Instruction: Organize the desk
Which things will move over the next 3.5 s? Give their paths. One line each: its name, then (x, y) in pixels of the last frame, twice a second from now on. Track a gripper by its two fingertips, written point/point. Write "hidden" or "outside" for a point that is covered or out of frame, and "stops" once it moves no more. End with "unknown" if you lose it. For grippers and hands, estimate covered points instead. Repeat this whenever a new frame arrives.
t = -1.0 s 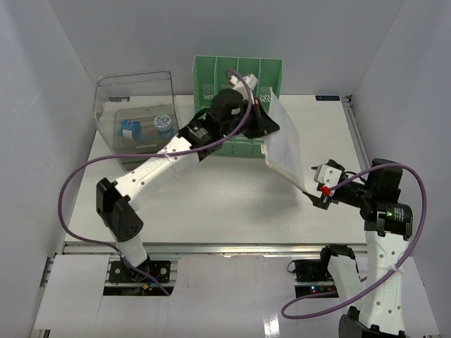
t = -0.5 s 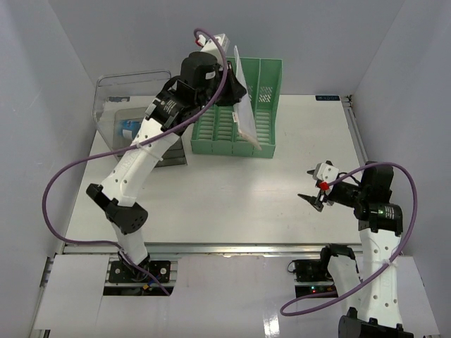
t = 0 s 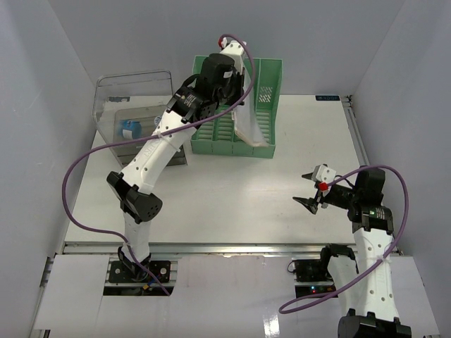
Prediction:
white document pouch: (247, 106) (241, 90) (244, 99) (243, 100) (248, 95) stops
robot's left gripper: (241, 91)/(241, 91) (238, 78)/(238, 78) (243, 90)/(243, 90) (240, 89)/(243, 90) (239, 83)/(251, 86) (221, 74)/(247, 77) (177, 162)/(194, 176) (179, 185)/(195, 198)
robot's right gripper: (292, 196)/(301, 176) (292, 198)/(300, 177) (292, 198)/(300, 177) (292, 198)/(300, 177) (291, 198)/(300, 177) (290, 199)/(300, 177) (298, 182)/(315, 166) (309, 179)/(332, 172)

